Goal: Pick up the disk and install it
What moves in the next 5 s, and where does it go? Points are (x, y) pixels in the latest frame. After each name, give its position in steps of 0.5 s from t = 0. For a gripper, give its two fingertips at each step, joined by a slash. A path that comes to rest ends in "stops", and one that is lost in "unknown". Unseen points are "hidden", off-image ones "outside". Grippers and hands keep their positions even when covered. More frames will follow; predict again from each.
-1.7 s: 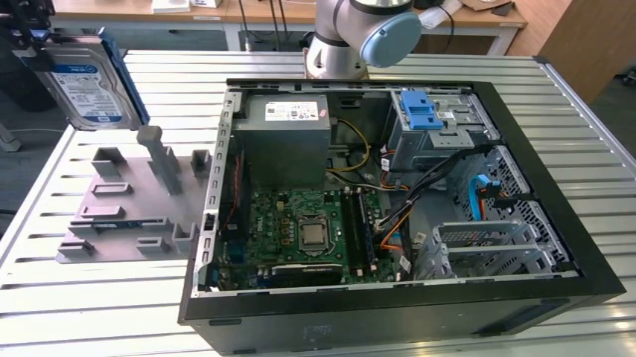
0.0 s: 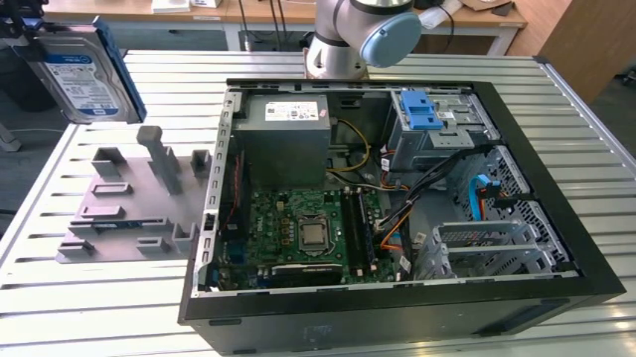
hard disk in blue caddy: (84, 75) (82, 73) (81, 70) (79, 68) (77, 65) (75, 61) (73, 57) (71, 54) (70, 50) (68, 47) (66, 43)
gripper: (49, 48)/(39, 59) (47, 45)/(38, 57) (45, 42)/(35, 53) (43, 38)/(33, 50) (41, 34)/(30, 46) (38, 30)/(27, 42) (35, 26)/(24, 37) (33, 21)/(21, 33) (30, 17)/(19, 29) (28, 13)/(16, 25) (25, 9)/(13, 20)

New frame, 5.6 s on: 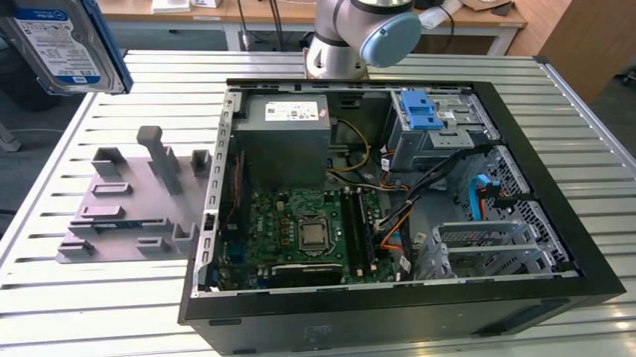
hard disk in blue caddy: (64, 39) (62, 35) (60, 31) (58, 28) (58, 27) (59, 27) (59, 26) (57, 22) (54, 18) (52, 14) (50, 11)
gripper: (22, 3)/(9, 15) outside/(6, 10) outside/(3, 5) outside/(0, 1) outside outside outside outside outside outside outside

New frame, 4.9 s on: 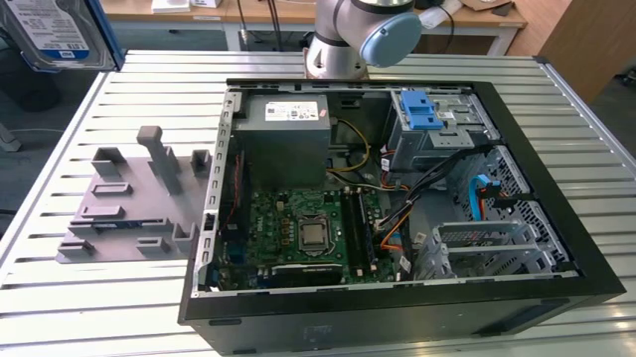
hard disk in blue caddy: (50, 11) (50, 10) (50, 9) (50, 9) (51, 8) (53, 10) (55, 11) (59, 11) (64, 12) stops

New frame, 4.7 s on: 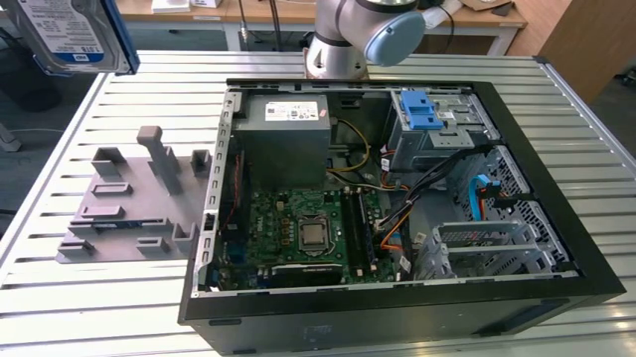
hard disk in blue caddy: (66, 13) (71, 13) (76, 14) (82, 14) (89, 14) (95, 14) (102, 14) (108, 14) (113, 14) (119, 14) (124, 14)

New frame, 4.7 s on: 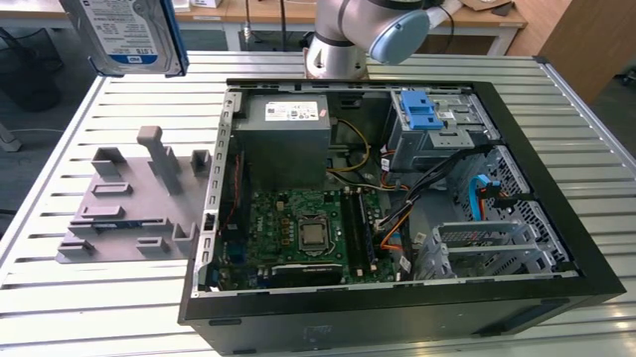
hard disk in blue caddy: (121, 14) (126, 14) (130, 14) (131, 14) (133, 14) (136, 14) (142, 15) (151, 16) (158, 17) (164, 18) (170, 19)

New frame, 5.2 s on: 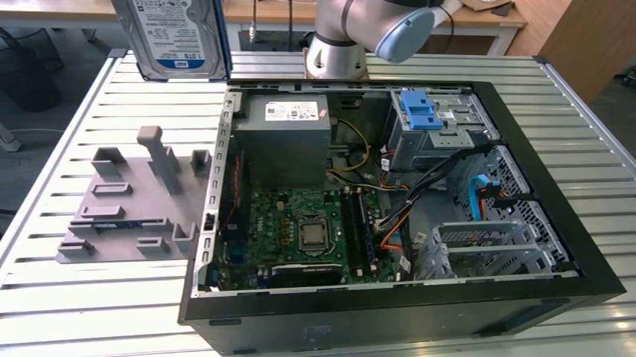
hard disk in blue caddy: (172, 19) (178, 19) (182, 21) (185, 23) (187, 26) (190, 28) (194, 30) (199, 31) (204, 32) (210, 31) (217, 31)

